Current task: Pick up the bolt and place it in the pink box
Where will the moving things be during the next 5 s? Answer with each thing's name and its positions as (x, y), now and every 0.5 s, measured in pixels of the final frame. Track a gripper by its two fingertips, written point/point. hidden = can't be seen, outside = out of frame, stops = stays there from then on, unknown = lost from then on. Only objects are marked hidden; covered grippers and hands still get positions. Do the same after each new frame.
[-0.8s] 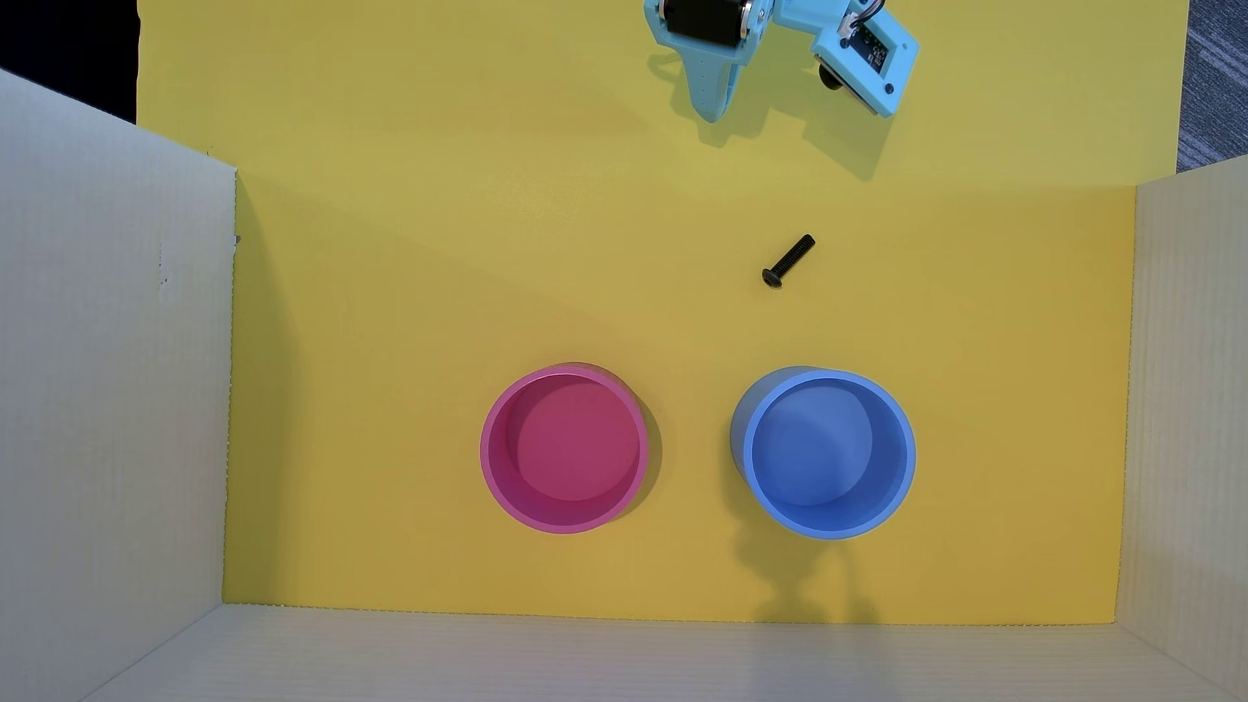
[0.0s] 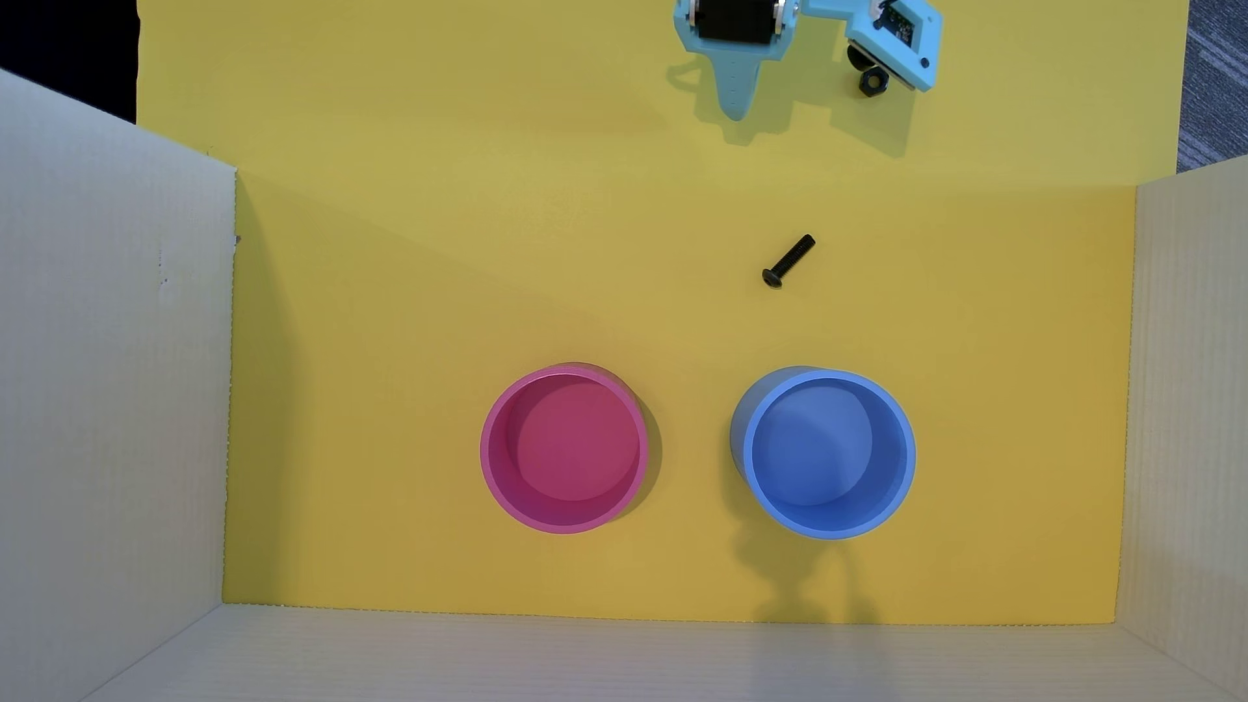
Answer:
gripper: (730, 104)/(730, 104) (712, 128)/(712, 129) (711, 147)/(710, 148) (705, 169)/(705, 171) (750, 199)/(750, 201) (763, 220)/(778, 263) (780, 202)/(800, 242) (774, 195)/(779, 207) (727, 243)/(728, 249) (647, 313)/(646, 318) (615, 429)/(614, 434)

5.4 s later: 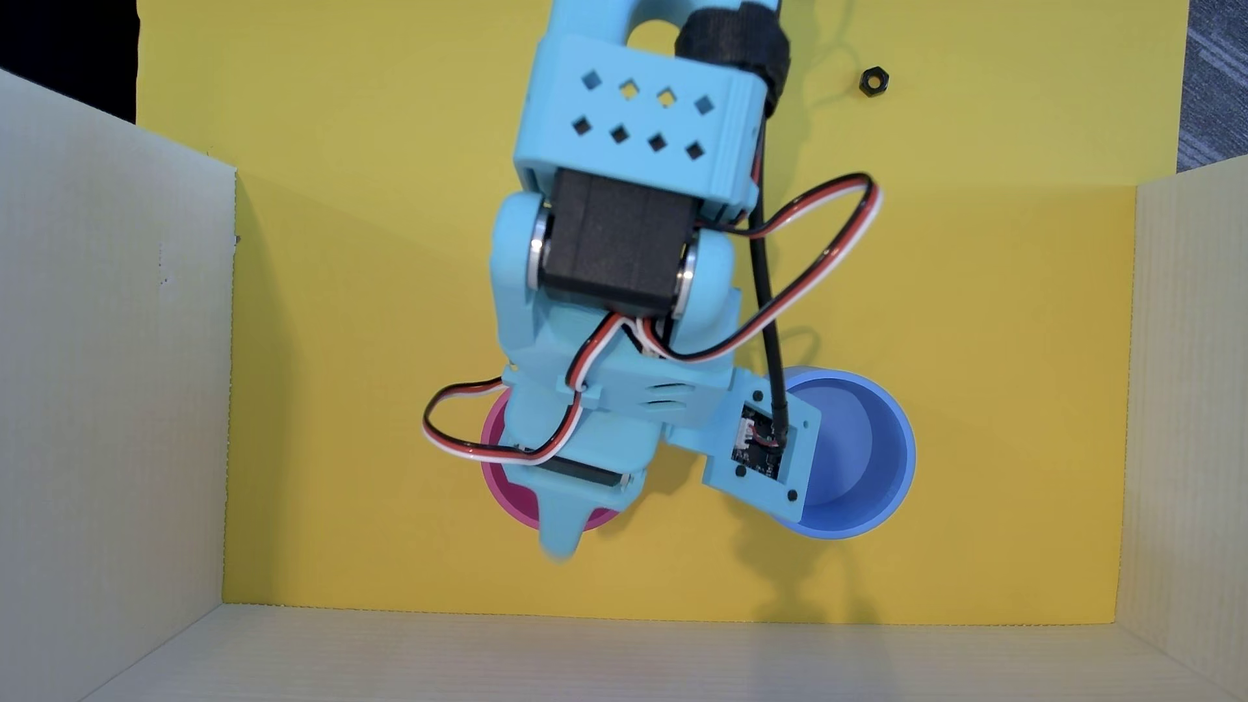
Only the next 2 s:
gripper: (615, 429)/(604, 497) (626, 361)/(625, 365) (710, 252)/(710, 253) (725, 177)/(725, 177) (716, 117)/(716, 117)

